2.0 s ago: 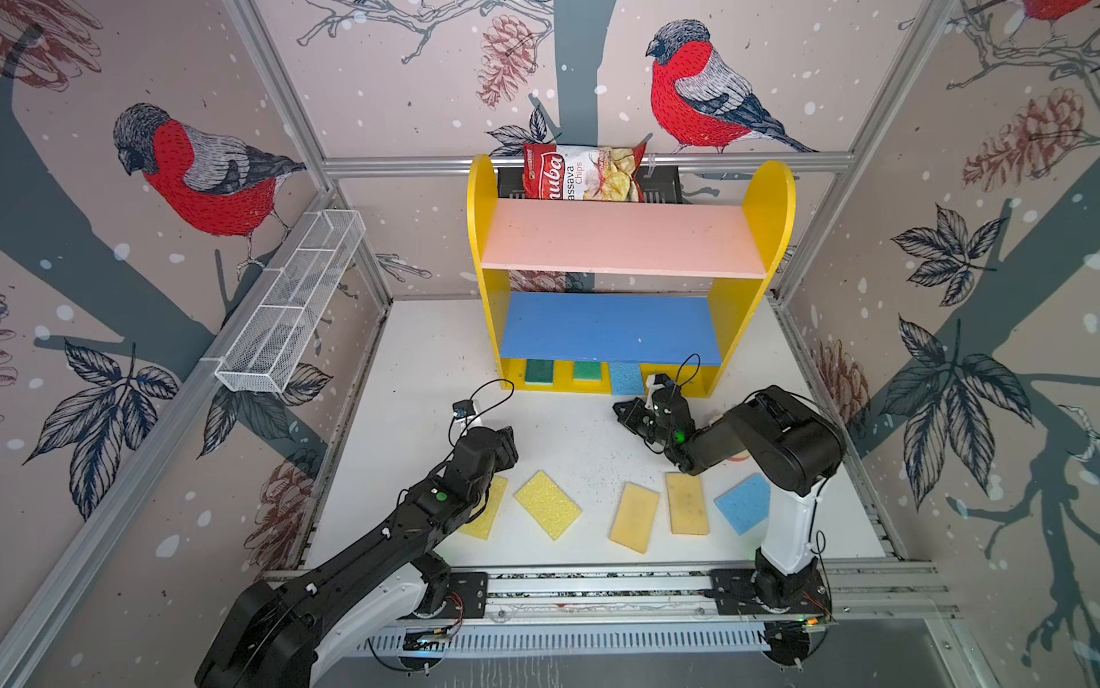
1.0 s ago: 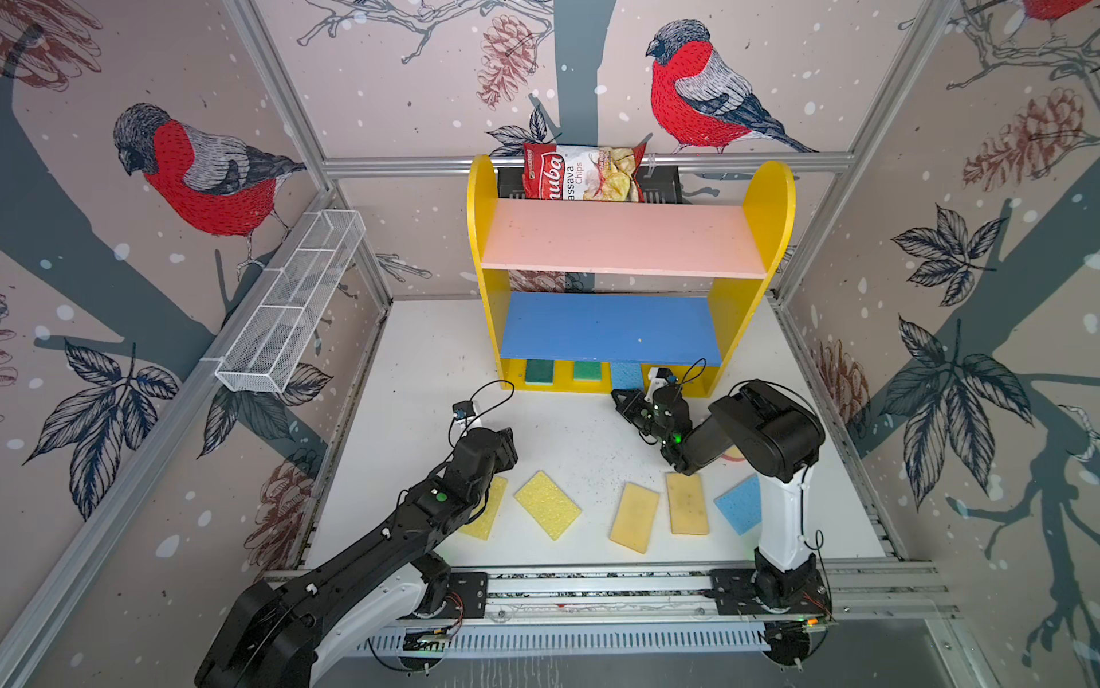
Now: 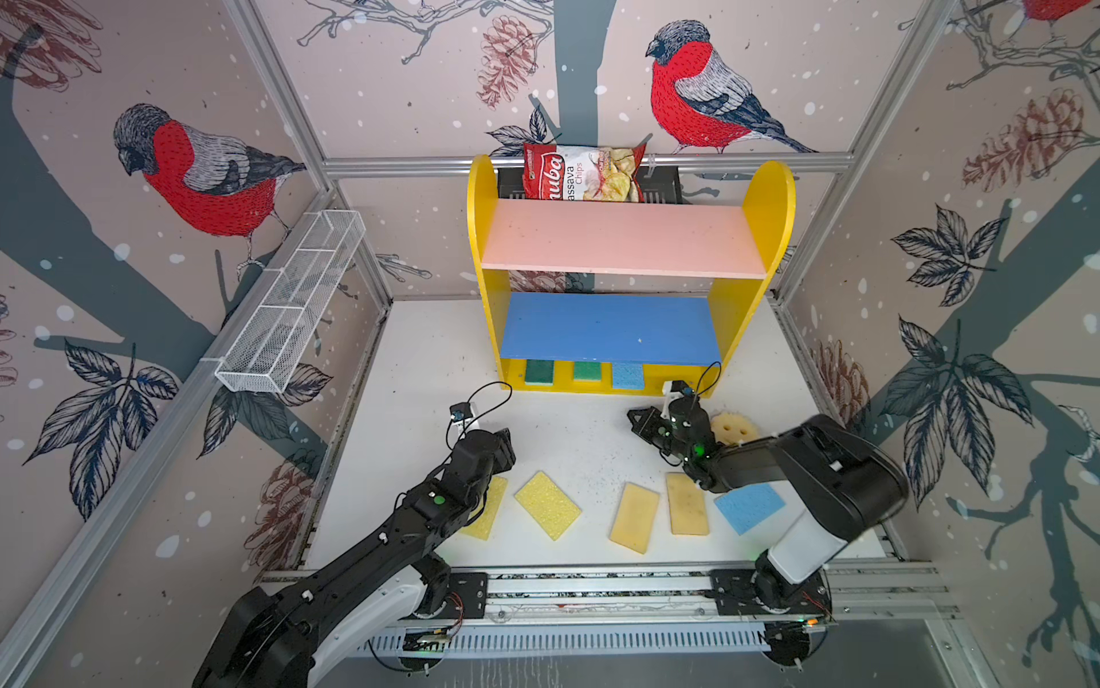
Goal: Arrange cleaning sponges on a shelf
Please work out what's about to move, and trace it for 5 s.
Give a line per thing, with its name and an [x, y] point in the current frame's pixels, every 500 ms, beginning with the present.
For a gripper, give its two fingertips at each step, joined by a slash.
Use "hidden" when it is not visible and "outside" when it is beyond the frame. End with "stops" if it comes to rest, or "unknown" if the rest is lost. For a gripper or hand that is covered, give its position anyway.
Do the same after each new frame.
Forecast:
robot's right gripper: [629, 412]/[630, 412] [662, 396]/[666, 399] [650, 381]/[658, 388] [642, 381]/[648, 385] [637, 376]/[649, 386] [635, 373]/[643, 380] [641, 381]/[642, 382] [644, 372]/[649, 378] [638, 365]/[646, 373] [637, 371]/[639, 373] [645, 371]/[646, 372]

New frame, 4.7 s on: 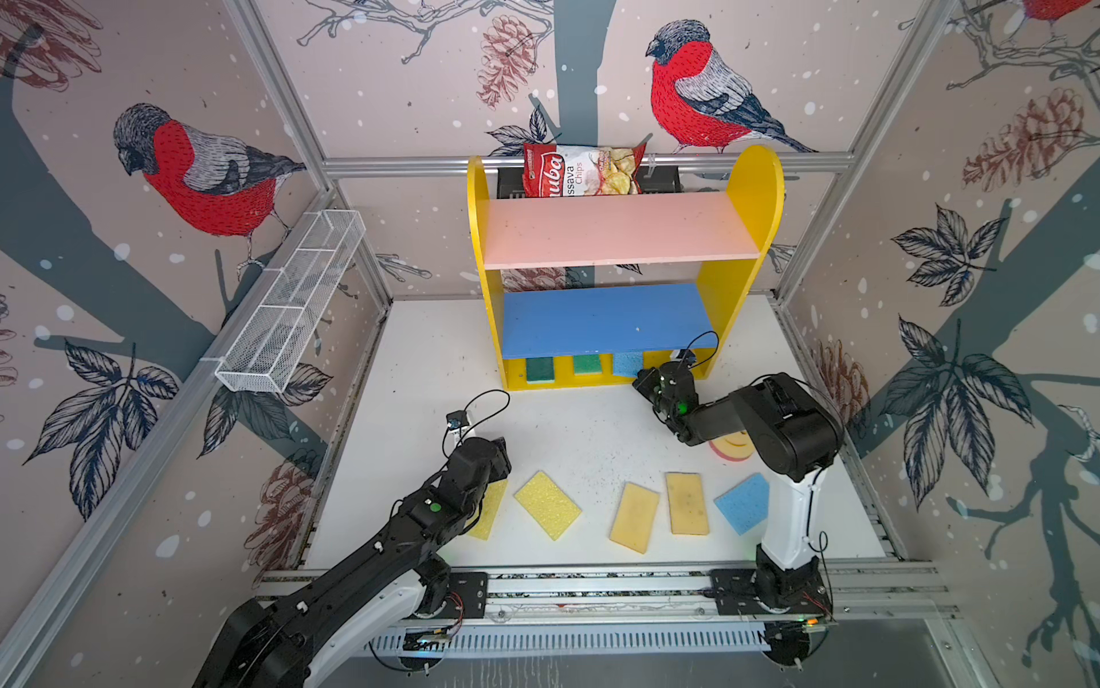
robot's left gripper: [477, 447]/[503, 440] [477, 447]/[502, 439] [477, 447]/[502, 439] [477, 449]/[503, 441] [477, 450]/[502, 442] [477, 451]/[502, 443] [477, 453]/[502, 445] [478, 454]/[503, 446] [478, 453]/[503, 445] [478, 448]/[504, 440] [476, 422]/[502, 415]
robot's right gripper: [639, 373]/[639, 373] [649, 369]/[649, 369] [649, 370]/[650, 370] [650, 368]/[658, 374] [657, 376]/[659, 379] [652, 384]/[652, 385] [656, 374]/[656, 374] [648, 372]/[648, 372] [651, 374]/[651, 375] [655, 373]/[655, 373] [710, 359]/[725, 372]

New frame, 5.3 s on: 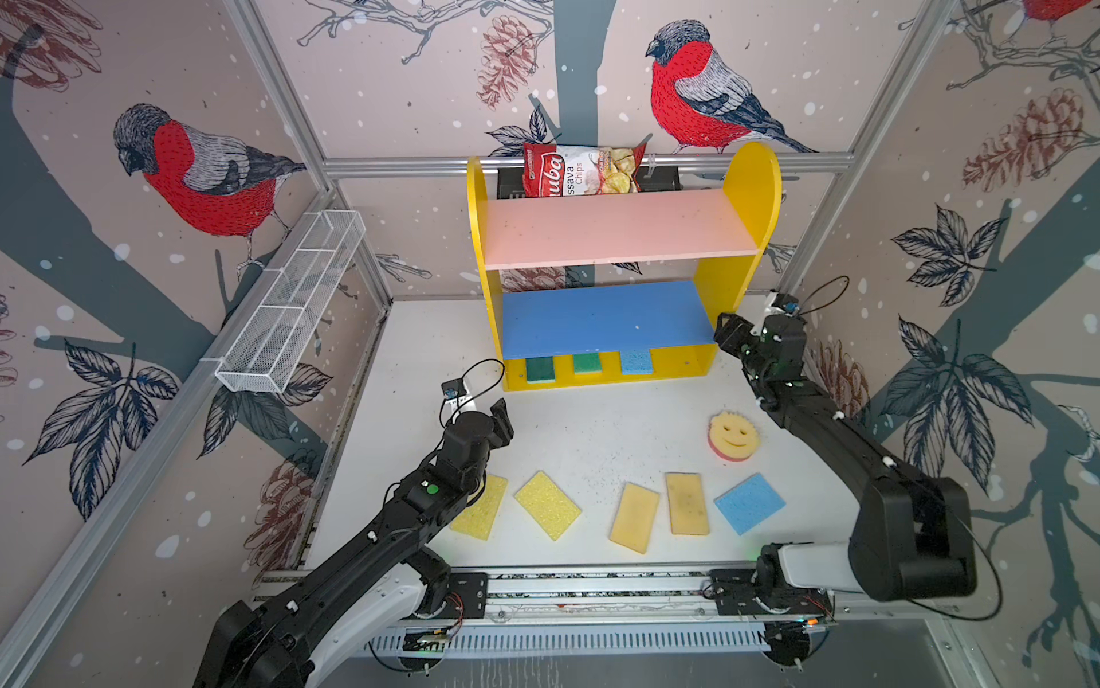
yellow sponge: [548, 504] [548, 504] [548, 504] [548, 504] [547, 504] [546, 503] [544, 502] [545, 471] [547, 425] [549, 370] [544, 332]
robot's left gripper: [475, 408]/[503, 400] [471, 408]/[500, 400] [471, 410]/[499, 401] [471, 412]/[499, 404] [465, 425]/[494, 416] [471, 450]/[497, 440] [471, 445]/[498, 435] [469, 443]/[497, 433] [474, 433]/[503, 423] [458, 432]/[487, 419] [451, 431]/[481, 417]
robot's right gripper: [721, 315]/[743, 328] [719, 308]/[727, 311] [705, 319]/[714, 322] [719, 310]/[743, 319] [661, 367]/[687, 370] [592, 434]/[614, 428] [547, 503]/[562, 487] [550, 486]/[551, 485] [550, 423]/[551, 423] [572, 356]/[572, 356] [551, 327]/[552, 327]

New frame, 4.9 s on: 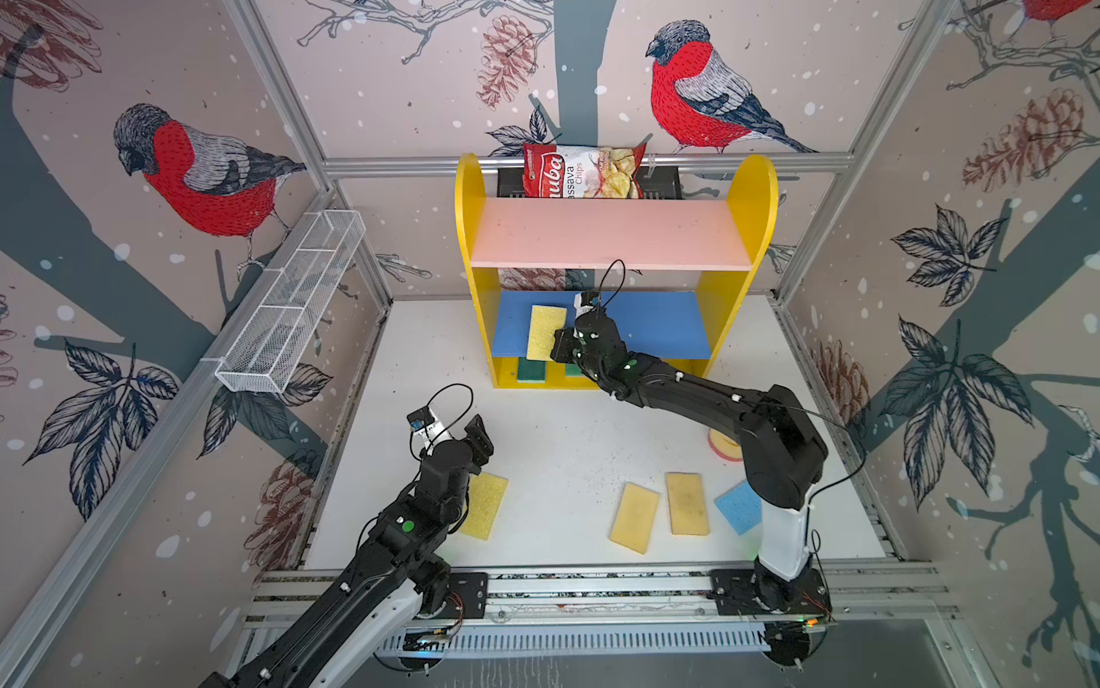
robot's left gripper: [450, 431]/[479, 417] [477, 409]/[504, 402] [507, 366]/[532, 363] [520, 352]/[538, 347] [521, 343]/[539, 338] [525, 333]/[543, 327] [529, 339]/[546, 333] [529, 331]/[546, 326] [529, 332]/[546, 327] [525, 333]/[542, 328] [537, 352]/[538, 352]

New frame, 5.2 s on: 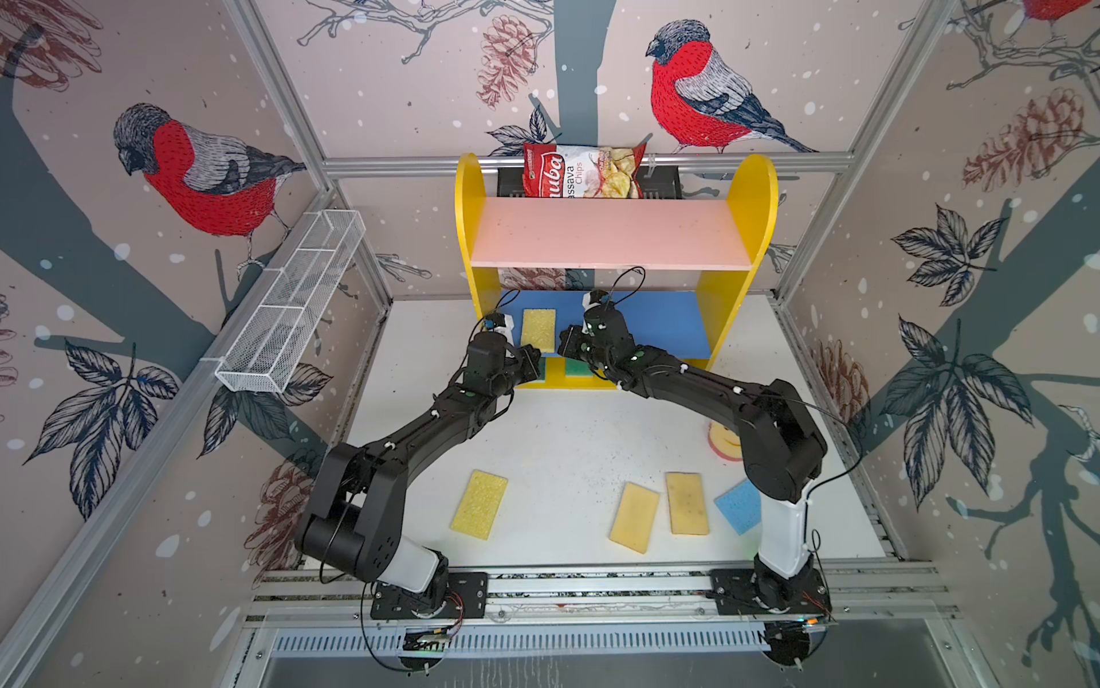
yellow sponge: [479, 504] [479, 504] [479, 504] [479, 504] [479, 504] [479, 504] [492, 503] [505, 503] [511, 499] [507, 491] [509, 478]
robot's left gripper: [539, 352]/[540, 352] [541, 346]/[542, 346] [537, 343]/[538, 342] [487, 404]/[509, 399] [475, 480]/[502, 466] [458, 494]/[496, 471] [497, 478]/[506, 471] [521, 435]/[522, 435] [491, 445]/[496, 443] [490, 472]/[494, 470] [495, 468]/[498, 466]
robot's right gripper: [560, 334]/[561, 334] [562, 334]/[563, 334] [560, 339]/[561, 339] [577, 367]/[584, 367] [573, 383]/[587, 384] [577, 388]/[593, 389] [580, 391]/[596, 392] [557, 440]/[563, 437] [532, 530]/[543, 517] [516, 488]/[530, 479] [521, 483]/[522, 482]

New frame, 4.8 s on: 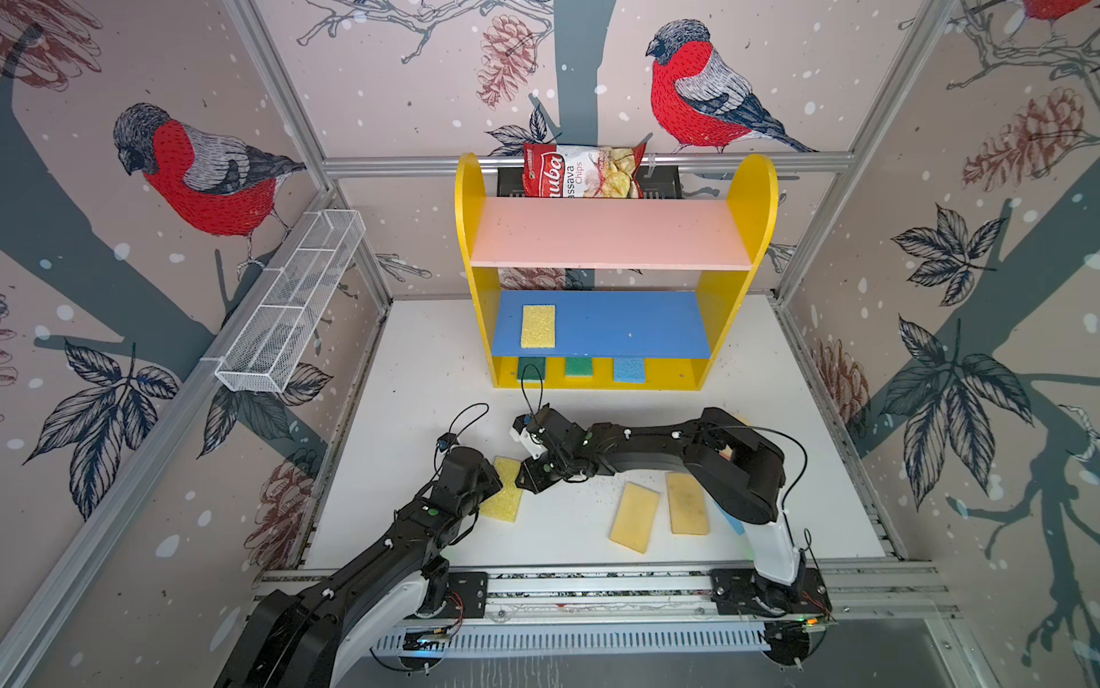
yellow sponge: [504, 488] [517, 463] [527, 441] [534, 421] [534, 408] [533, 396] [531, 393] [537, 385] [574, 347] [585, 328] [586, 322]
robot's left gripper: [492, 472]/[495, 469] [499, 453]/[510, 447] [500, 437]/[527, 429] [522, 428]/[526, 427] [524, 413]/[526, 413] [523, 404]/[524, 404] [522, 404]/[523, 404] [518, 404]/[526, 401] [502, 398]/[525, 392] [505, 390]/[531, 384] [521, 379]/[546, 375]
robot's right gripper: [516, 485]/[522, 482] [532, 458]/[532, 458] [543, 430]/[544, 430] [549, 412]/[550, 412] [552, 411]/[569, 407] [543, 422]/[555, 420] [539, 413]/[549, 413] [544, 408]/[545, 408] [582, 364]/[583, 364] [596, 339]/[597, 339] [592, 337]/[593, 337]

